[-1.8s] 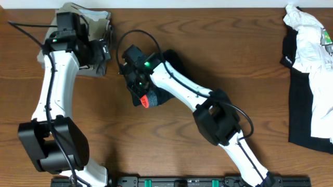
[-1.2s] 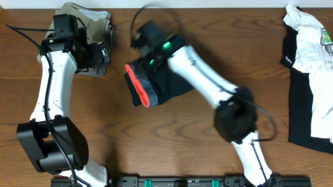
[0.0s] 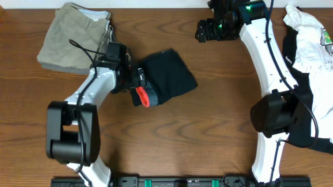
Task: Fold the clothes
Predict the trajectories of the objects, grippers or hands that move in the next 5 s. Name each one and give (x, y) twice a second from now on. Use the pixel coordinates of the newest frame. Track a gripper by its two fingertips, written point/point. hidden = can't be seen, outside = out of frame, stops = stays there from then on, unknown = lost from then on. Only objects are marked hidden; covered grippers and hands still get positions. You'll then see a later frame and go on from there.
black shorts with red waistband: (161, 78) (161, 77) (163, 73) (158, 65) (113, 25) (83, 5) (75, 4) (86, 3) (83, 11) (79, 34) (73, 46)
robot's left gripper: (124, 86)/(145, 81) (132, 84)/(147, 79) (142, 76)/(143, 76) (136, 59)/(137, 59) (107, 9)/(108, 8) outside outside outside (60, 5)/(60, 3) (64, 50)/(64, 48) (52, 71)/(57, 52)
robot's right gripper: (197, 36)/(217, 35) (197, 36)/(218, 35) (197, 36)/(218, 35) (202, 36)/(223, 35) (204, 46)/(225, 45) (202, 68)/(221, 69) (199, 73)/(218, 74) (199, 73)/(218, 74) (198, 72)/(217, 72) stops

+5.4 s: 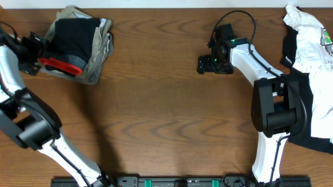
black shorts with red waistband: (71, 46) (71, 46) (71, 45) (71, 45) (71, 45) (72, 46) (72, 46) (74, 45) (76, 43) stops
robot's left gripper: (38, 62)/(48, 41) (67, 12)/(67, 12) (82, 24)/(83, 24) (94, 22)/(95, 22) (81, 25)/(100, 21) (70, 46)/(92, 45) (78, 58)/(98, 59) (83, 57)/(102, 51) (88, 53)/(107, 46) (67, 31)/(93, 26) (57, 29)/(86, 24)
robot's right gripper: (198, 70)/(217, 71) (197, 69)/(217, 69) (197, 67)/(216, 68) (197, 67)/(216, 67) (197, 66)/(216, 67) (197, 66)/(216, 66) (197, 66)/(216, 66) (197, 66)/(216, 66) (197, 66)/(216, 66) (197, 54)/(218, 51) (224, 7)/(257, 1)

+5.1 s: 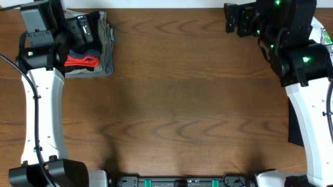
robot's left gripper: (57, 29)/(86, 24) (57, 29)/(86, 24) (57, 29)/(86, 24) (57, 30)/(86, 24) (57, 30)/(86, 24) (57, 30)/(86, 24) (57, 30)/(86, 24) (57, 30)/(86, 24) (60, 36)/(90, 31) (95, 68)/(124, 69) (100, 100)/(127, 102)
robot's right gripper: (226, 6)/outside (226, 26)/(258, 20) (235, 32)/(270, 27) (241, 80)/(271, 78) (238, 99)/(266, 97) (241, 105)/(270, 103) stops

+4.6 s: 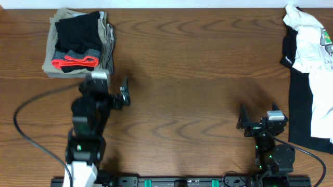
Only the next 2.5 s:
robot's left gripper: (99, 78)/(127, 81) (101, 103)/(127, 105) (94, 105)/(121, 105) stops

